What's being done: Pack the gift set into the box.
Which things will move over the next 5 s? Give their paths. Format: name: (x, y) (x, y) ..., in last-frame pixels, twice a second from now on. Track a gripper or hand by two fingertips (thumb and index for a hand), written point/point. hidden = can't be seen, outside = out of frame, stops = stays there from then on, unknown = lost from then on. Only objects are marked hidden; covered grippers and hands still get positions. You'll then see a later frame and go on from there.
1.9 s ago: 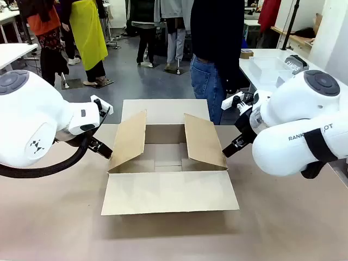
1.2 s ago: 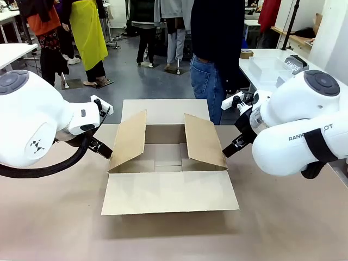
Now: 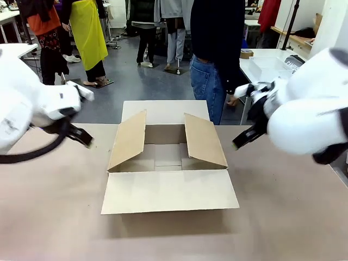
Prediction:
small white box: (285, 85) (285, 85) (285, 85) (285, 85) (283, 84) (275, 78) (268, 71) hidden hidden hidden hidden
hand on the left: (235, 103)/(228, 104) (238, 99)/(231, 101) (243, 90)/(236, 93) (283, 72)/(289, 72) (284, 84)/(295, 83) (280, 80)/(289, 80) (275, 70)/(282, 70) (284, 66)/(291, 65) (291, 64)/(299, 62) outside outside
robot's left gripper: (89, 146)/(67, 135) (50, 101)/(28, 106) outside outside outside (97, 119)/(79, 135) (111, 122)/(91, 136) (153, 139)/(124, 142) (155, 137)/(125, 139) (156, 134)/(128, 133) (149, 136)/(122, 134)
robot's right gripper: (255, 137)/(235, 146) (305, 119)/(288, 111) outside outside outside (242, 144)/(222, 135) (234, 144)/(213, 135) (228, 142)/(207, 133) stops

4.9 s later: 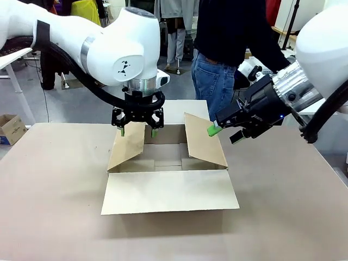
hand on the left: outside (268, 65)/(273, 65) (269, 67)/(274, 67) (289, 62)/(295, 61) outside outside outside outside outside outside outside
robot's left gripper: (152, 136)/(124, 134) (142, 134)/(115, 131) (131, 124)/(101, 122) (104, 122)/(73, 123) (88, 136)/(60, 144) stops
robot's right gripper: (230, 142)/(209, 133) (230, 142)/(209, 133) (230, 142)/(209, 134) (230, 143)/(209, 134) (230, 143)/(209, 134) (230, 143)/(209, 134) (202, 137)/(174, 130) (210, 141)/(181, 139) (210, 130)/(183, 136) (205, 135)/(180, 140) (217, 128)/(192, 134)

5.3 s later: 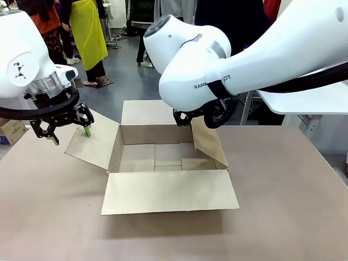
white plastic basket: hidden hidden hidden (270, 70) (268, 64) (264, 55) (251, 60) (239, 70) (222, 74) (203, 74) (175, 97)
small white box: hidden hidden hidden (270, 72) (269, 67) (266, 57) (242, 60) (217, 68) (197, 70) (176, 68) (146, 90)
gray zippered pencil case: hidden hidden hidden (272, 67) (269, 60) (266, 50) (256, 56) (246, 66) (232, 70) (215, 71) (188, 94)
hand on the left: outside outside outside (274, 63)/(280, 62) (273, 58)/(281, 59) (263, 51)/(271, 56) (237, 54)/(243, 62) (210, 60)/(214, 70) (189, 60)/(190, 69) (168, 56)/(166, 64) (139, 76)/(132, 83)
hand on the right: outside outside outside outside outside (256, 40)/(265, 42) (256, 47)/(266, 49) (255, 57)/(262, 60) (249, 61)/(253, 67) (240, 64)/(243, 73) (217, 86)/(222, 98)
robot's right gripper: (219, 123)/(193, 129) (234, 120)/(206, 123) (268, 131)/(239, 126) (269, 143)/(243, 136) (270, 138)/(243, 131) stops

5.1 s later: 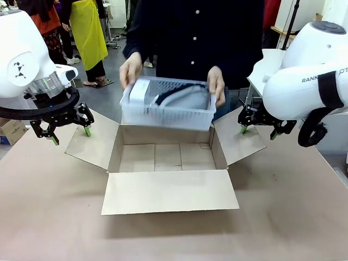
white plastic basket: (169, 103) (165, 151) (165, 152) (165, 152) (165, 152) (165, 152) (165, 152) (165, 152) (165, 152) hidden hidden
small white box: (139, 95) (135, 150) (135, 150) (135, 151) (135, 151) (135, 151) (135, 151) (135, 151) hidden hidden hidden
gray zippered pencil case: (182, 99) (177, 151) (176, 152) (176, 152) (176, 152) (176, 152) (176, 152) (176, 152) (176, 152) hidden hidden
white marker with black cap: (153, 104) (148, 154) (148, 155) (148, 156) (148, 156) (148, 156) (148, 156) (148, 156) (148, 156) hidden hidden
hand on the left: (132, 82)/(125, 89) (135, 134)/(120, 145) (155, 103)/(153, 112) (166, 84)/(172, 91) outside outside outside (102, 111)/(111, 123) (116, 122)/(128, 137) (90, 151)/(121, 151) (109, 156)/(118, 165)
hand on the right: (212, 91)/(217, 104) (203, 129)/(210, 145) (200, 105)/(199, 109) (202, 100)/(199, 99) (211, 120)/(215, 124) (211, 119)/(215, 125) (221, 116)/(223, 121) (237, 113)/(230, 118) (206, 119)/(203, 126) (202, 124)/(205, 127) (186, 127)/(194, 129)
robot's left gripper: (88, 135)/(59, 143) (88, 135)/(59, 143) (88, 135)/(59, 143) (88, 135)/(59, 143) (62, 72)/(33, 87) (18, 99)/(20, 130) (23, 102)/(26, 133) (19, 101)/(22, 132) stops
robot's right gripper: (270, 138)/(243, 131) (270, 138)/(243, 131) (270, 138)/(243, 131) (270, 138)/(243, 131) (285, 93)/(259, 77) (328, 138)/(331, 106) (321, 144)/(324, 113) (325, 142)/(329, 110) stops

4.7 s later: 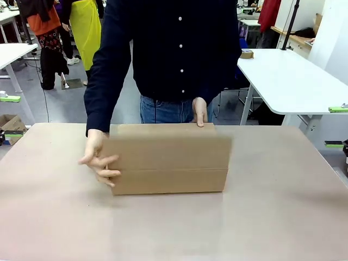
hand on the left: (79, 163)/(118, 157) (129, 152)/(117, 170) (147, 125)/(129, 132) (147, 124)/(130, 137) (149, 124)/(131, 135) stops
hand on the right: (201, 126)/(206, 127) (176, 128)/(186, 130) (198, 148)/(209, 158) (191, 125)/(203, 135) (193, 125)/(205, 138) stops
robot's left gripper: (19, 102)/(23, 133) (19, 102)/(23, 133) (19, 102)/(23, 133) (19, 102)/(23, 133) (80, 82)/(87, 104) (81, 85)/(88, 106) (124, 132)/(128, 125) (127, 140)/(131, 128) (142, 158)/(144, 137) (150, 170)/(153, 148) (148, 166)/(150, 147)
robot's right gripper: (325, 143)/(329, 111) (325, 143)/(329, 111) (325, 143)/(329, 111) (323, 143)/(326, 111) (231, 139)/(222, 123) (221, 138)/(214, 131) (196, 120)/(200, 131) (192, 127)/(200, 142) (189, 142)/(196, 159) (185, 142)/(188, 158) (187, 141)/(188, 156)

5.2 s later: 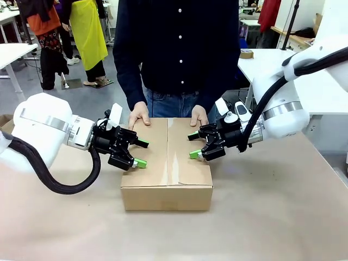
brown packing tape roll: (246, 54) (246, 54) (246, 54) (246, 54) (246, 54) (254, 48) (214, 46) (183, 57) (185, 71) (175, 88) (173, 96)
hand on the left: (149, 124)/(131, 134) (149, 124)/(131, 134) (164, 118)/(153, 126) (194, 109)/(190, 113) (210, 107)/(203, 110) (229, 79)/(224, 85) (207, 49)/(207, 55) (169, 45)/(169, 52) (166, 19)/(165, 29) (172, 158)/(165, 164) (169, 196)/(165, 203)
hand on the right: (193, 125)/(205, 138) (193, 125)/(205, 138) (195, 118)/(200, 126) (211, 91)/(209, 93) (244, 52)/(250, 51) (251, 44)/(258, 42) (215, 41)/(223, 51) (184, 47)/(191, 62) (189, 55)/(189, 69) (174, 79)/(182, 91) (172, 90)/(180, 101)

